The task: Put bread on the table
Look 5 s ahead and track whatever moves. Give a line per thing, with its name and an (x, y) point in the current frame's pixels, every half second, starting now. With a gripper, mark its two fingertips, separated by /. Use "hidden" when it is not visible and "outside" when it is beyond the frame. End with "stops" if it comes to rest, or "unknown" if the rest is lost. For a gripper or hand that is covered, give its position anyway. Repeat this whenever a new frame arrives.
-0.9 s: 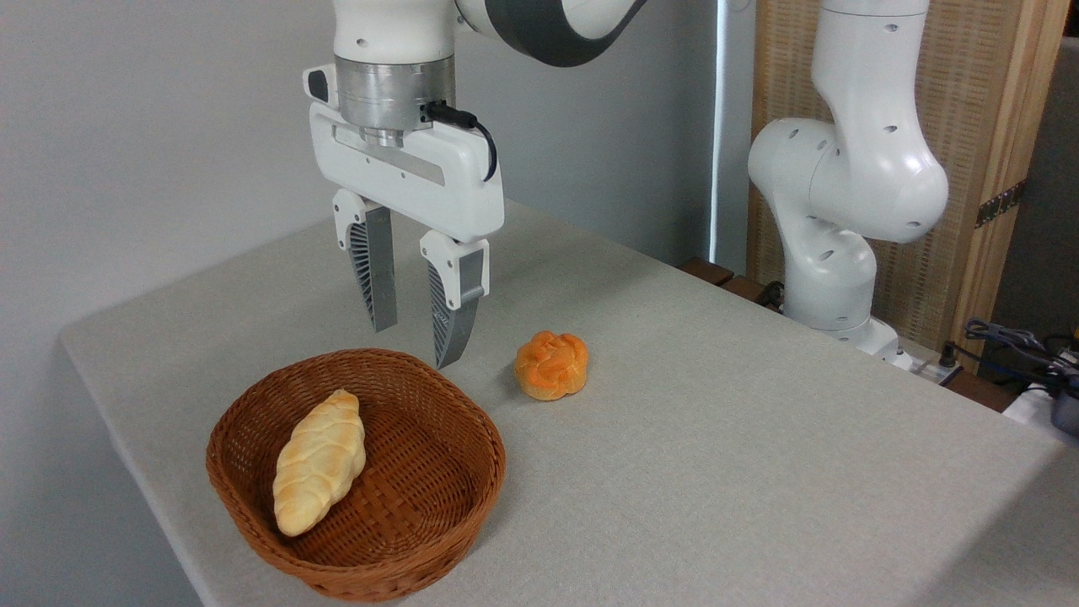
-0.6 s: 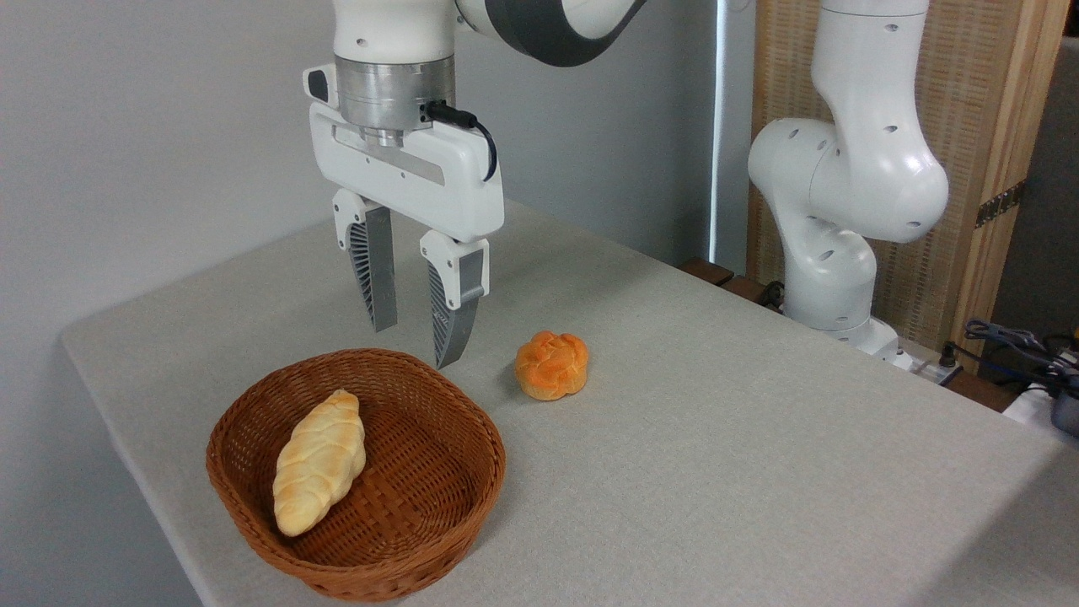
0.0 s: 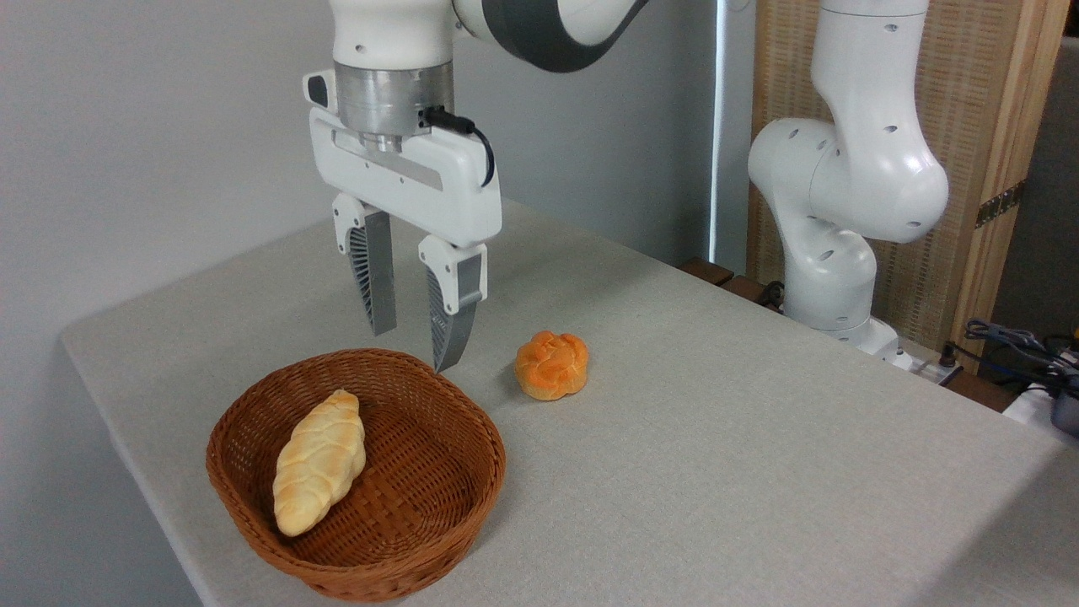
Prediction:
long pale bread roll: (319, 462) (319, 462) (319, 462) (312, 460) (310, 460) (306, 459) (300, 447) (356, 377) (415, 343) (471, 321) (481, 341)
robot gripper: (378, 336)/(438, 373) (315, 384)/(376, 430) (287, 445)/(364, 482) (271, 449)/(346, 485) (276, 451)/(343, 487) (276, 449)/(338, 483) (282, 435)/(329, 459) (337, 363)/(380, 383) (396, 332)/(433, 352) (452, 315)/(482, 336) (445, 324)/(484, 355)

